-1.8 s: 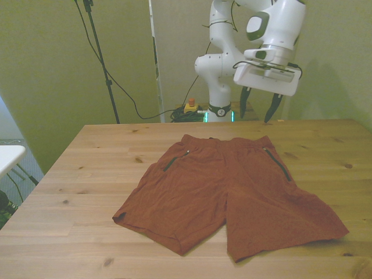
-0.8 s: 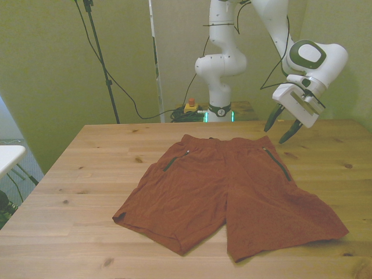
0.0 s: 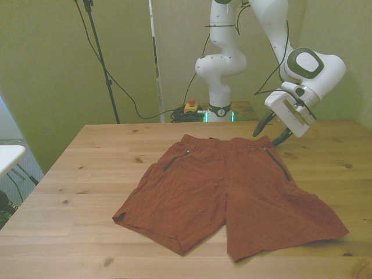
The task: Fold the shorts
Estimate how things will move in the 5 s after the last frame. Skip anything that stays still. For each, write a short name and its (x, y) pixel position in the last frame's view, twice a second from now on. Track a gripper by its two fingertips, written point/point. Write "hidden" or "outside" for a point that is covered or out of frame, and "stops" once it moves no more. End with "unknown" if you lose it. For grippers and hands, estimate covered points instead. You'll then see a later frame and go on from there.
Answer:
rust-orange shorts: (228, 197) (228, 197) (230, 196) (233, 193) (235, 191) (235, 190) (234, 189) (228, 186) (225, 186) (224, 185) (220, 184)
gripper: (256, 134)/(269, 146) (258, 137)/(269, 147) (260, 140)/(267, 146) (266, 143)/(266, 144) (270, 137)/(270, 137) (271, 133)/(271, 133) (249, 123)/(249, 123) (223, 113)/(223, 113) (217, 125)/(217, 125) (215, 127)/(215, 127) (202, 130)/(202, 130)

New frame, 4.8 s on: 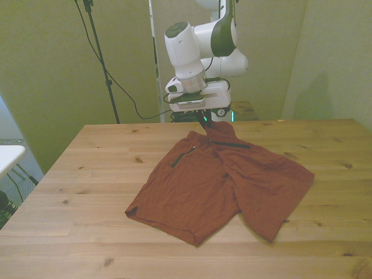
gripper: (208, 129)/(208, 129) (196, 134)/(196, 134) (191, 135)/(197, 135) (188, 136)/(201, 135) (179, 125)/(200, 124) (195, 112)/(220, 114) (242, 136)/(260, 143) (271, 145)/(285, 152) (276, 157)/(289, 163) (279, 155)/(293, 162) (267, 171)/(279, 176)

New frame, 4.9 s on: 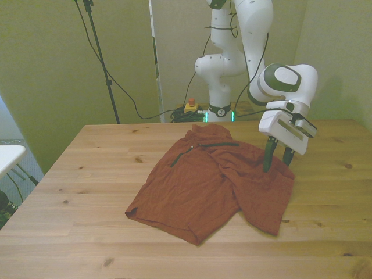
rust-orange shorts: (215, 184) (215, 184) (214, 183) (212, 182) (203, 183) (189, 186) (176, 188) (169, 188) (163, 189) stops
gripper: (266, 169)/(280, 176) (270, 174)/(276, 177) (273, 176)/(274, 176) (268, 164)/(268, 164) (242, 150)/(242, 150) (197, 150)/(197, 150) (162, 160)/(162, 160) (143, 172)/(143, 172) (123, 186)/(124, 187) (122, 177)/(132, 180) (119, 146)/(141, 155)

